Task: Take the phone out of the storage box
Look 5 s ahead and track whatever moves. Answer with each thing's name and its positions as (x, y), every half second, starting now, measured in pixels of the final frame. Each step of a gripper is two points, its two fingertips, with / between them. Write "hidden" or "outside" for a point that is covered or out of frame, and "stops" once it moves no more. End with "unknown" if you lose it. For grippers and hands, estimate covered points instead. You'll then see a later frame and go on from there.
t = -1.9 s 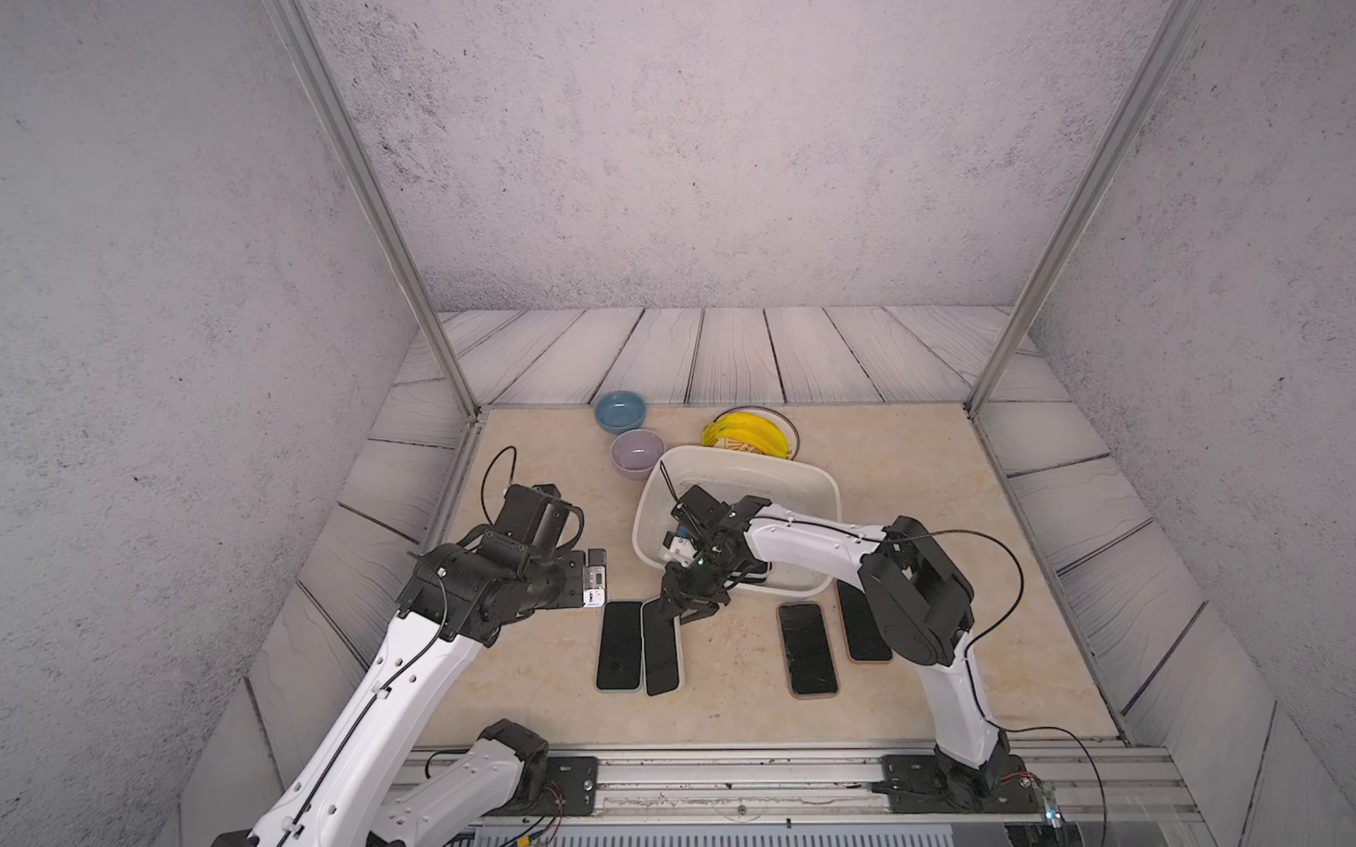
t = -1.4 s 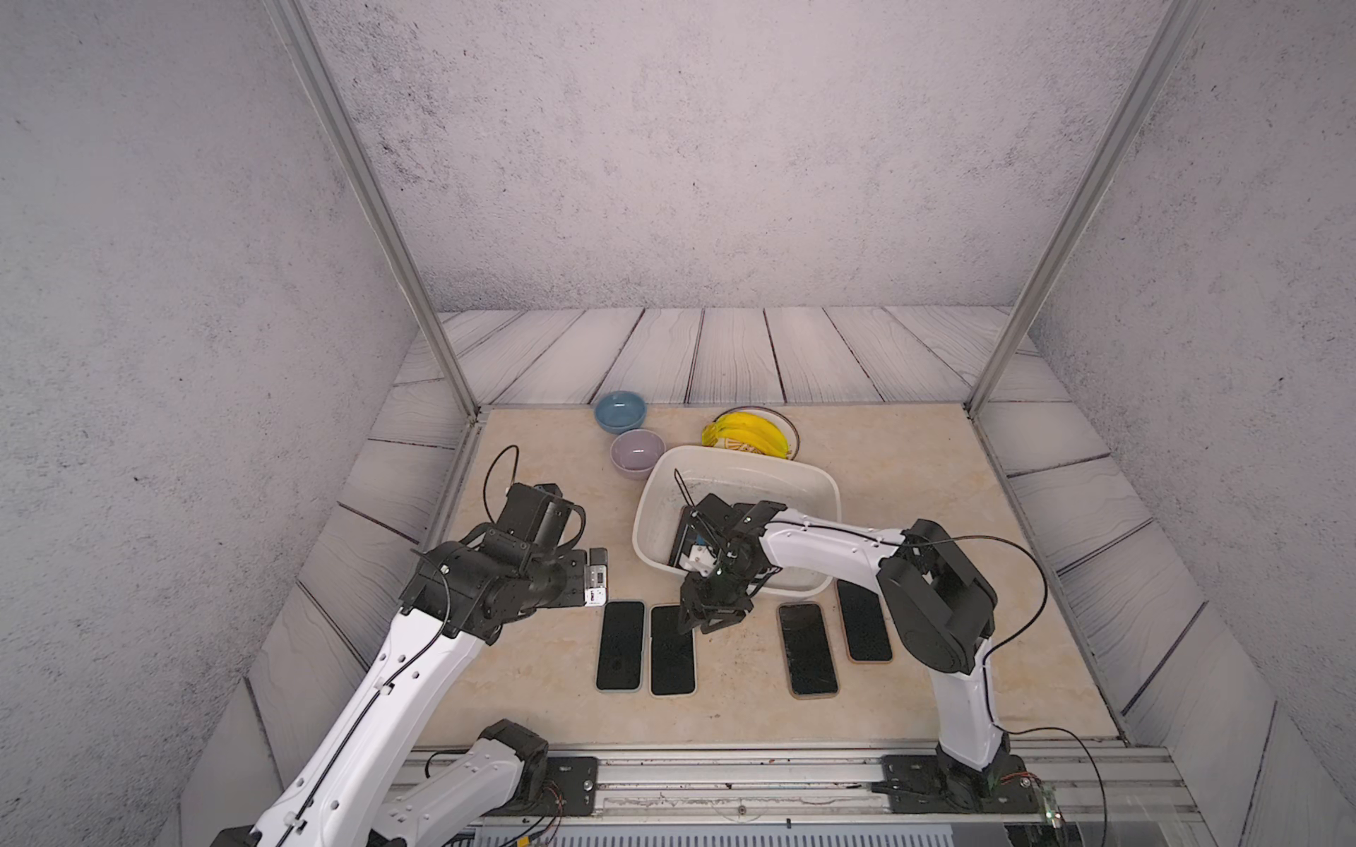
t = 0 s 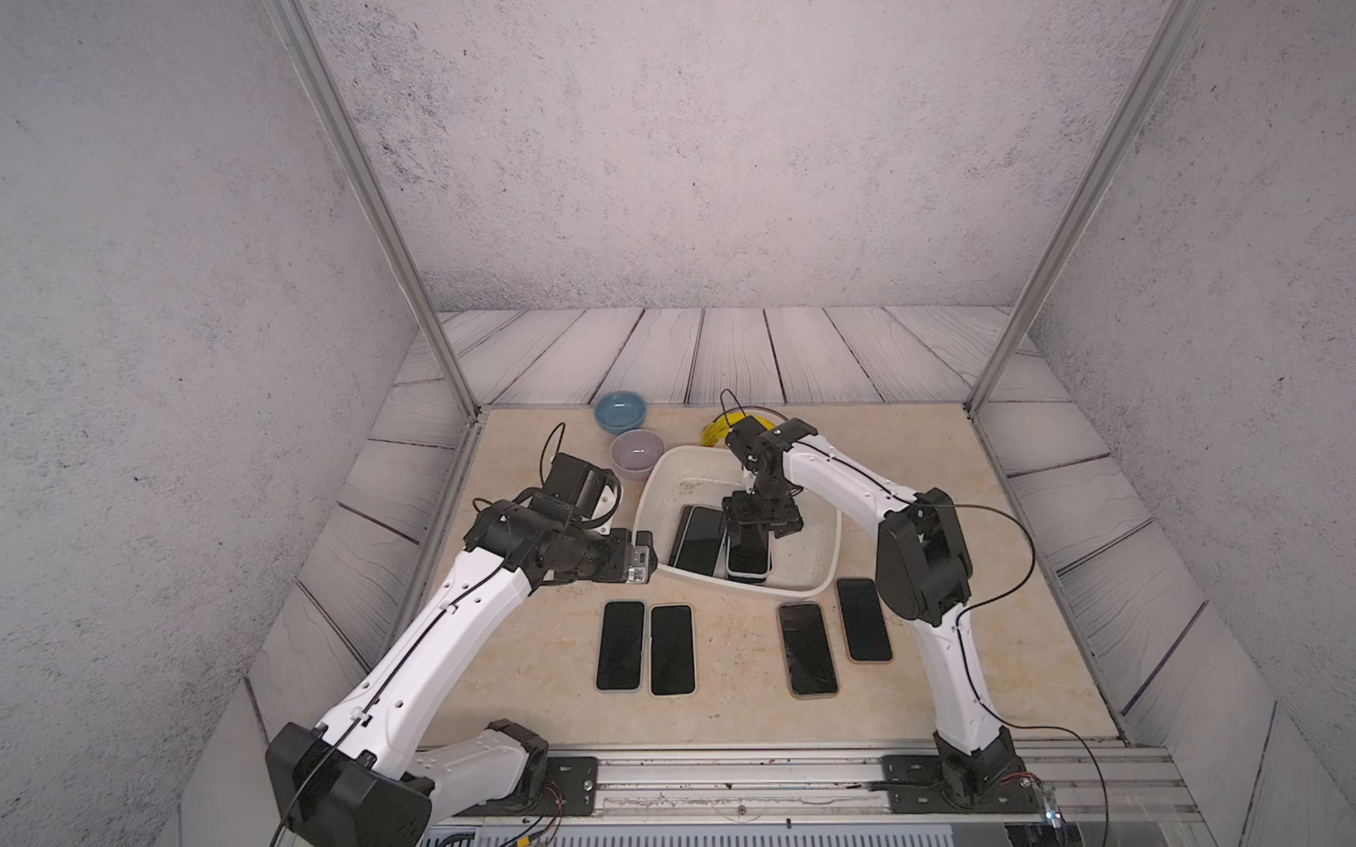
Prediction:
black phone with lavender edge: (748, 538) (748, 538) (753, 536) (765, 527) (764, 592) (759, 618) (754, 644) (764, 650) (773, 656) (769, 659) (867, 654)
robot's left gripper: (598, 564)/(655, 564) (599, 567)/(656, 568) (599, 569)/(655, 571) (604, 571)/(660, 572) (621, 574)/(674, 572) (622, 584)/(676, 582) (614, 598)/(668, 596) stops
robot's right gripper: (730, 539)/(774, 536) (724, 548)/(774, 546) (730, 548)/(770, 547) (746, 509)/(787, 510) (746, 624)/(784, 619) (738, 665)/(777, 656) (732, 652)/(775, 648) (733, 653)/(776, 649) (752, 661)/(796, 649) (746, 666)/(789, 651) (840, 657)/(890, 654)

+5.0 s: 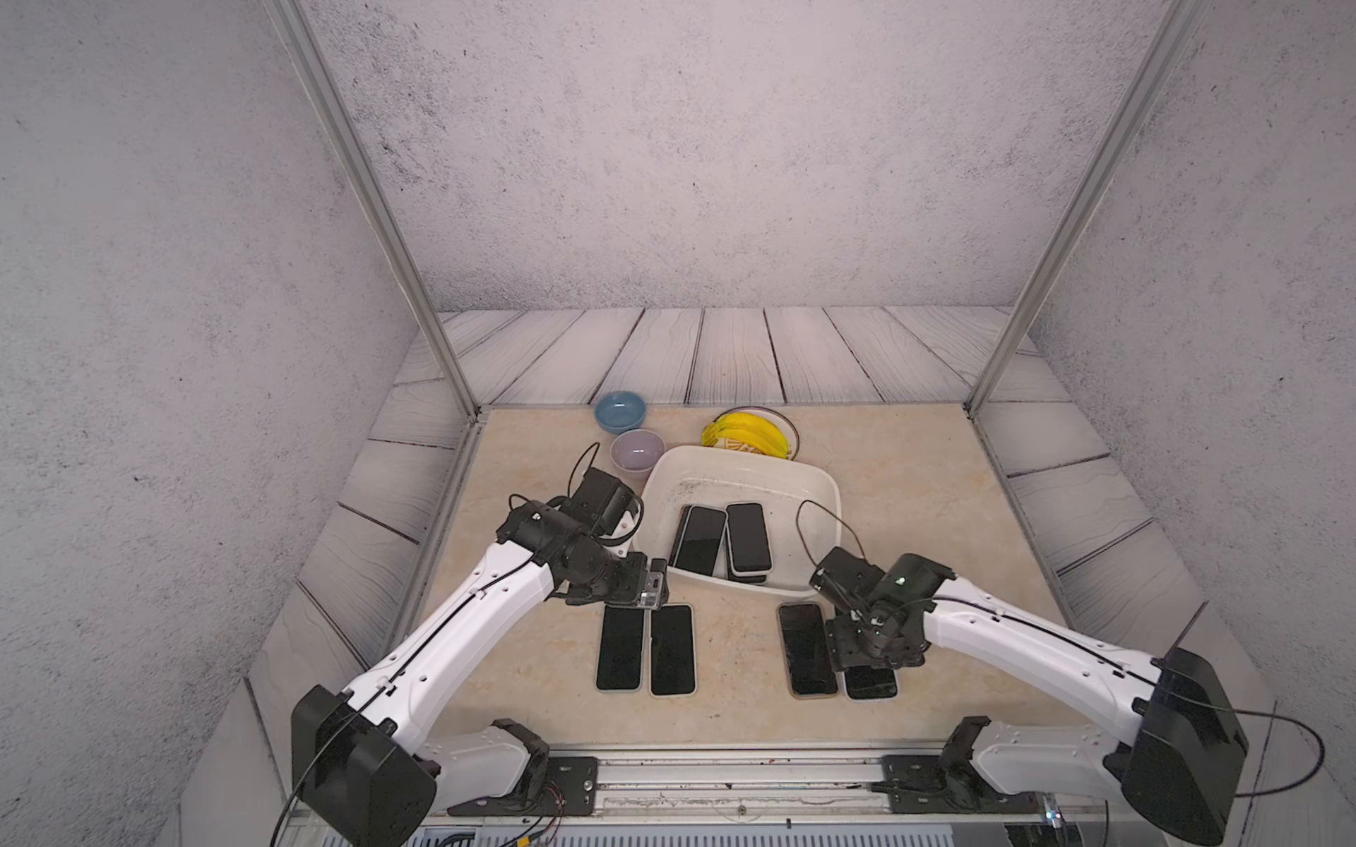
black phone with lavender edge: (867, 654) (891, 607) (899, 586) (895, 589) (900, 588) stops
robot's left gripper: (610, 595)/(666, 598) (603, 588)/(660, 592) (593, 583)/(652, 588) (593, 583)/(651, 589) (598, 583)/(656, 588) (598, 580)/(656, 585) (613, 571)/(669, 574) (638, 522)/(690, 534) (684, 526)/(731, 545) stops
robot's right gripper: (840, 657)/(891, 654) (874, 594)/(924, 593) (880, 591)/(927, 584) (876, 590)/(922, 585) (873, 587)/(922, 580) (882, 579)/(933, 577) (811, 483)/(860, 487) (758, 519)/(808, 523) (793, 520)/(844, 532) (792, 534)/(842, 545) (791, 539)/(840, 551)

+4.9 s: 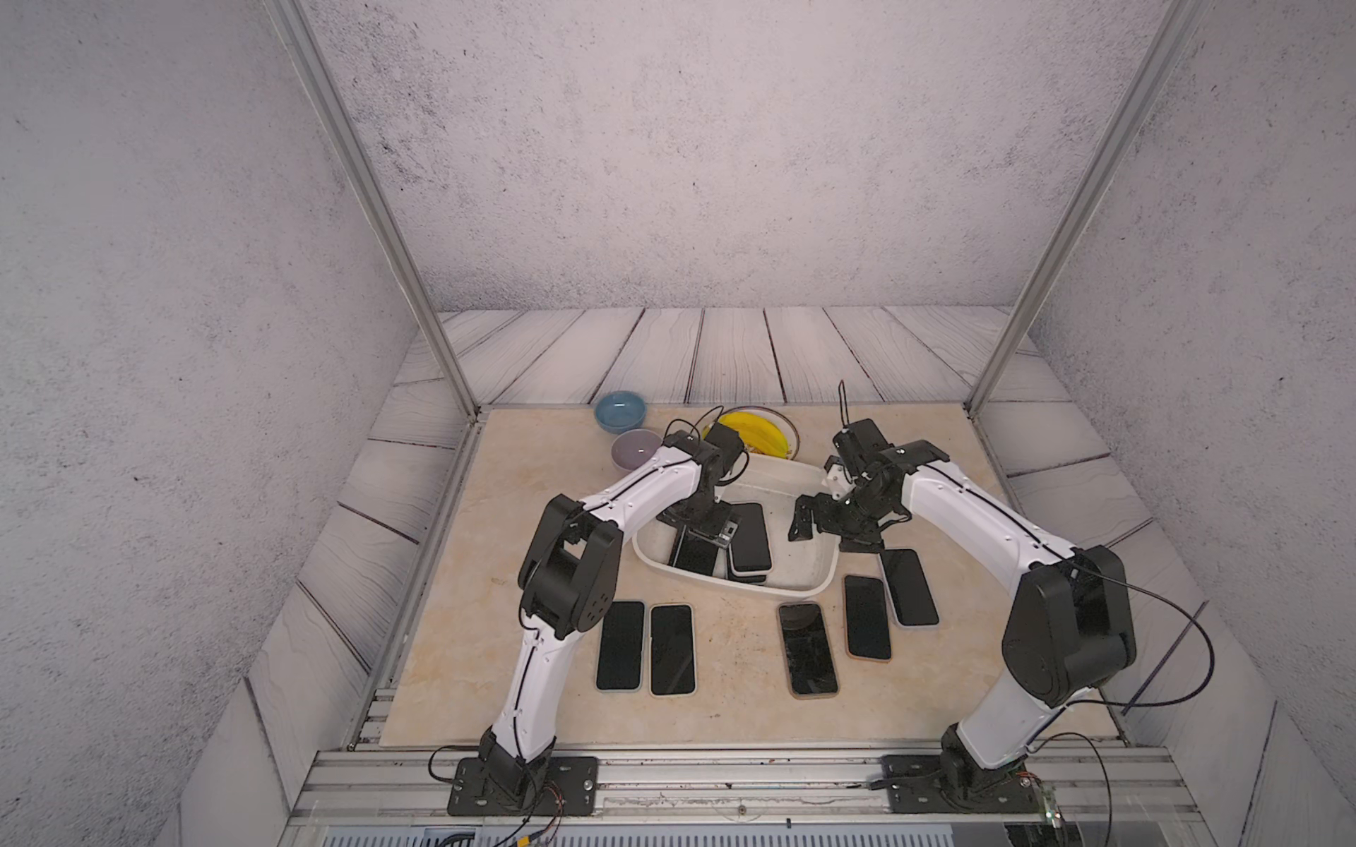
black phone with silver edge: (701, 540) (703, 542) (714, 542) (706, 537) (697, 544) (704, 590) (727, 635) (731, 634) (732, 640) (720, 665) (728, 661)
robot's left gripper: (681, 526)/(723, 545) (684, 538)/(725, 557) (696, 537)/(716, 545) (709, 535)/(714, 536) (689, 515)/(694, 515) (672, 602)/(677, 599) (698, 626)/(702, 623) (722, 628)/(726, 626) (722, 633)/(726, 631) (711, 661)/(715, 659) (716, 658)/(722, 655)
robot's right gripper: (790, 538)/(840, 549) (792, 544)/(842, 556) (794, 548)/(844, 559) (793, 547)/(843, 559) (790, 528)/(839, 539) (777, 510)/(820, 519) (774, 506)/(815, 515) (780, 509)/(821, 516) (781, 513)/(822, 520) stops

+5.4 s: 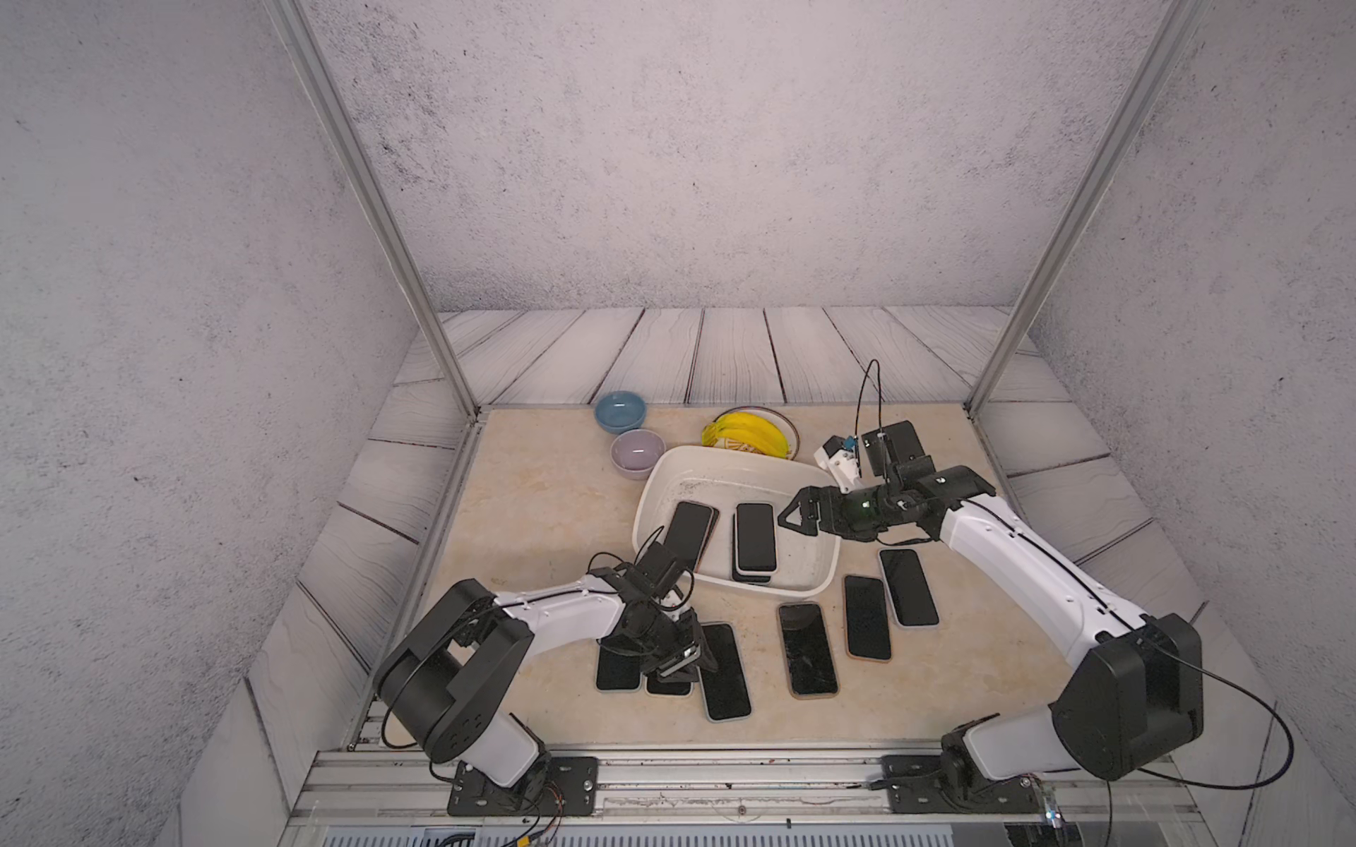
robot's left gripper: (699, 678)/(716, 668) (693, 662)/(725, 648) (689, 657)/(724, 646) (695, 653)/(730, 642) (699, 652)/(734, 641) (703, 642)/(740, 632) (678, 664)/(717, 658) (697, 685)/(736, 684) (710, 663)/(749, 664) (645, 612)/(687, 610) (607, 601)/(651, 598)
robot's right gripper: (780, 520)/(820, 527) (778, 521)/(818, 527) (778, 517)/(818, 523) (779, 516)/(819, 522) (778, 517)/(819, 522) (778, 517)/(819, 523) (776, 508)/(815, 516) (778, 518)/(818, 526) (781, 520)/(821, 527) (771, 498)/(819, 506) (750, 507)/(800, 508)

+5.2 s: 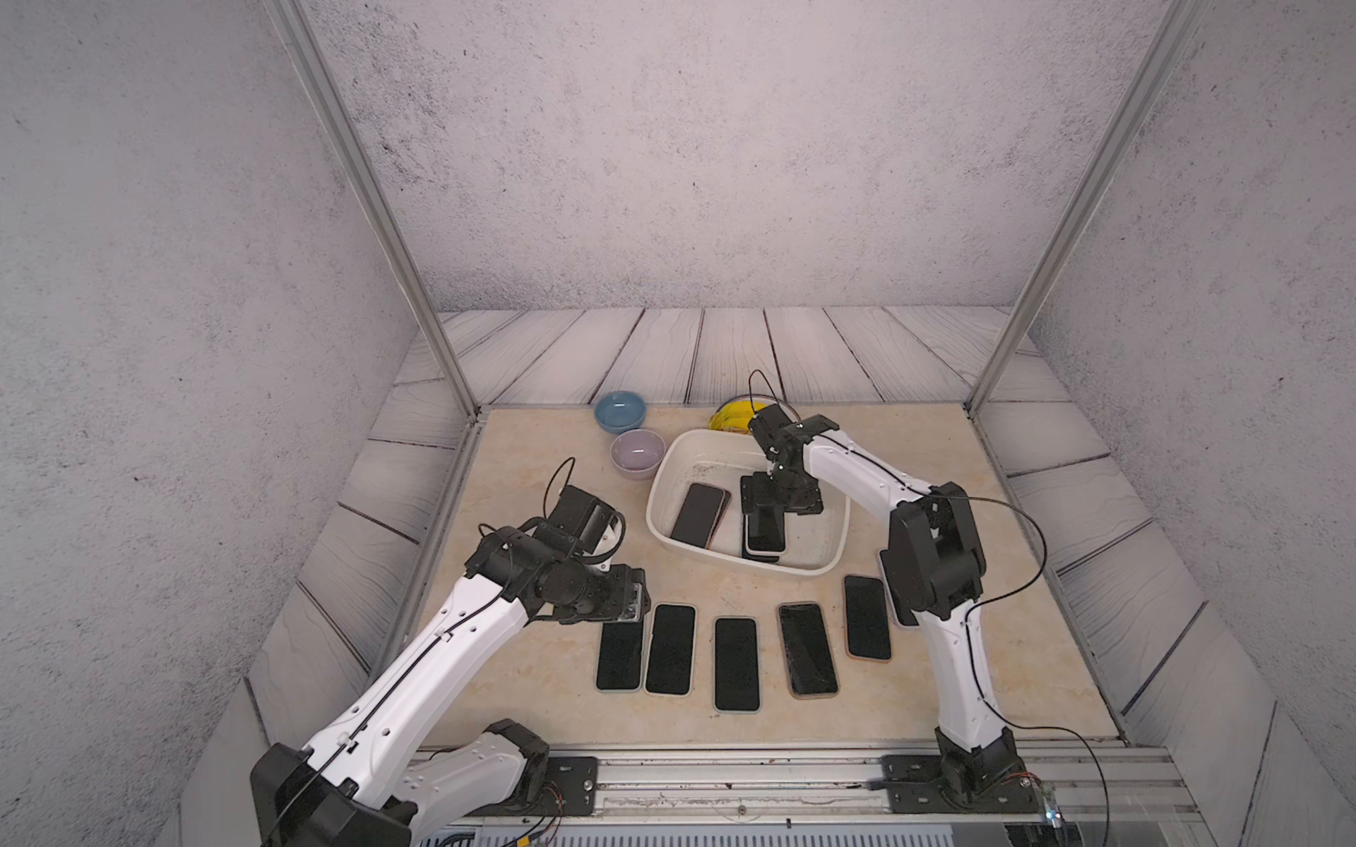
black phone with lavender edge: (909, 587) (909, 587) (909, 587) (909, 587) (909, 587) (909, 587) (909, 587) (909, 587) (915, 612) stops
black phone with white edge: (765, 519) (765, 519) (767, 519) (772, 503) (831, 480) (897, 479) (885, 483) (888, 505) (888, 532) (864, 536) (860, 538)
robot's left gripper: (604, 608)/(648, 606) (604, 611)/(649, 609) (606, 613)/(652, 610) (615, 610)/(659, 607) (629, 600)/(672, 596) stops
robot's right gripper: (747, 512)/(797, 513) (742, 519)/(790, 520) (745, 519)/(783, 520) (747, 511)/(786, 511) (800, 455)/(842, 462) (877, 471)/(919, 483) (866, 469)/(904, 477) (866, 503)/(904, 511) (865, 533)/(904, 541) (840, 534)/(878, 542) (836, 529)/(884, 539)

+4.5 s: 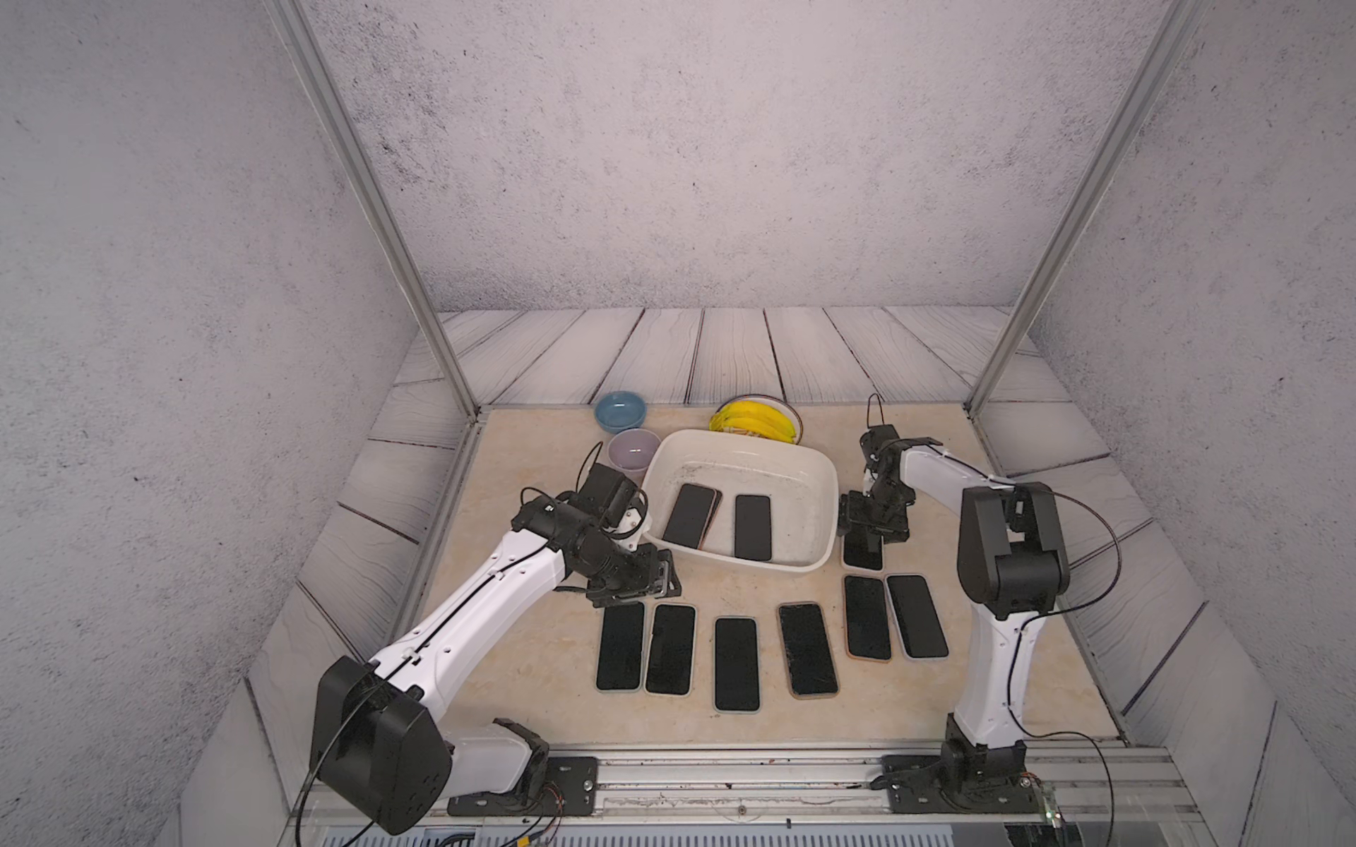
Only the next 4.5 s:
plain black phone: (752, 527) (750, 527) (750, 527) (750, 527) (750, 527) (750, 527) (750, 525) (778, 486) (863, 471) (915, 510)
robot's left gripper: (637, 599)/(679, 591) (631, 595)/(673, 587) (616, 593)/(669, 583) (607, 598)/(660, 588) (603, 605)/(657, 593) (599, 609)/(654, 598) (600, 609)/(655, 599) (609, 605)/(662, 594) (619, 601)/(671, 589) (620, 603)/(672, 591)
robot's right gripper: (839, 534)/(877, 542) (836, 525)/(886, 535) (796, 455)/(847, 460) (730, 513)/(778, 514) (728, 521)/(776, 524) (727, 516)/(767, 519) (730, 516)/(767, 517) (740, 457)/(780, 459) (876, 445)/(917, 458) (896, 489)/(937, 499)

